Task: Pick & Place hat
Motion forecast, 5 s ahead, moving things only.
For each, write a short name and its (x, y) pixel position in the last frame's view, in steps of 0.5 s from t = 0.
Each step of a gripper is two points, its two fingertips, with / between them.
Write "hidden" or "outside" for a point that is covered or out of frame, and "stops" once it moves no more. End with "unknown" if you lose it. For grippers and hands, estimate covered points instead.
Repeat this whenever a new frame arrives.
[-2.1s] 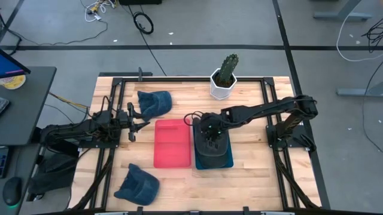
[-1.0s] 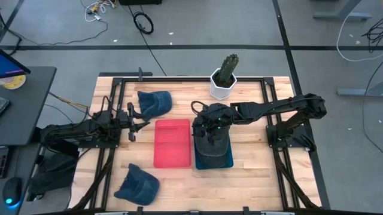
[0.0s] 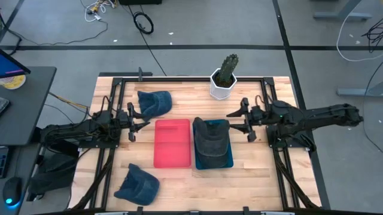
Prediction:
robot's left gripper: (150, 117)/(150, 123) (150, 117)/(150, 123) (150, 117)/(150, 123) (150, 117)/(150, 123) (150, 116)/(150, 123) (150, 116)/(150, 123) (150, 117)/(150, 122) (150, 116)/(150, 122) (149, 115)/(149, 120) (147, 113)/(146, 118) (140, 111)/(141, 116)
robot's right gripper: (228, 125)/(226, 116) (244, 124)/(242, 114) (252, 124)/(250, 115) (250, 124)/(248, 115) (243, 125)/(243, 116) (239, 126)/(239, 117) stops

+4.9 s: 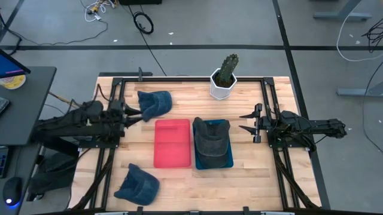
blue denim cap: (138, 185) (138, 185) (138, 185) (138, 185) (138, 185) (138, 185) (138, 185) (138, 185) (140, 185) (138, 185) (139, 172)
robot's left gripper: (143, 112)/(143, 118) (136, 115)/(138, 119) (134, 138)/(137, 141) (128, 164)/(133, 167) (134, 183)/(140, 186) (133, 184)/(138, 187) (136, 187)/(141, 190) (137, 188)/(142, 191) (139, 189)/(144, 192) (141, 192)/(141, 192) (133, 179)/(133, 180)

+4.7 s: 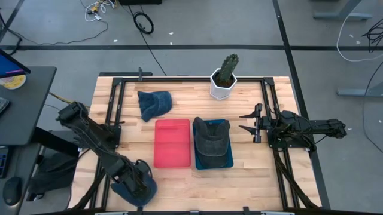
blue denim cap: (136, 185) (141, 161) (153, 142) (171, 138) (173, 143) (174, 147) (174, 148) stops
robot's left gripper: (137, 189)/(138, 190) (133, 167)/(133, 167) (152, 143)/(152, 144) (169, 141)/(169, 141) (174, 146)/(174, 147) (172, 151)/(172, 151) (172, 150)/(172, 153) (164, 145)/(165, 152) (162, 130)/(164, 137) (161, 113)/(166, 119) (155, 105)/(160, 109)

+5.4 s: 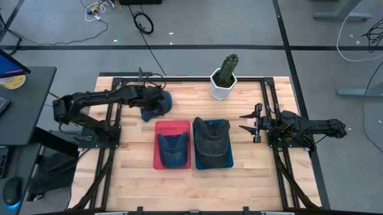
blue denim cap: (154, 105) (154, 105) (154, 105) (155, 105) (155, 105) (160, 97) (166, 105) (170, 125) (172, 139) (173, 144) (174, 145)
robot's left gripper: (152, 106)/(158, 108) (153, 99)/(159, 101) (154, 100)/(159, 101) (155, 103)/(160, 104) (159, 104)/(159, 104) (162, 100)/(162, 100) (166, 107)/(166, 107) (166, 131)/(166, 131) (167, 143)/(167, 143) (169, 149)/(169, 149) (170, 150)/(169, 150)

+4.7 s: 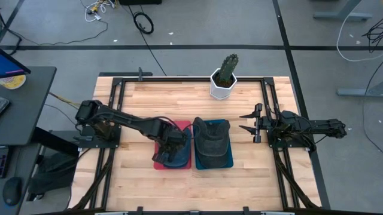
robot's left gripper: (171, 150)/(171, 150) (170, 148)/(169, 150) (169, 141)/(166, 149) (171, 138)/(170, 147) (175, 142)/(173, 150) (173, 139)/(172, 148) (177, 134)/(176, 143) (167, 120)/(167, 129) (151, 112)/(152, 120) (144, 111)/(145, 119) (143, 108)/(144, 116)

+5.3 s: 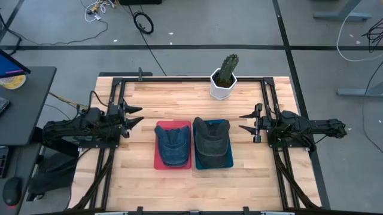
robot's left gripper: (142, 108)/(143, 117) (147, 111)/(148, 120) (149, 117)/(150, 126) stops

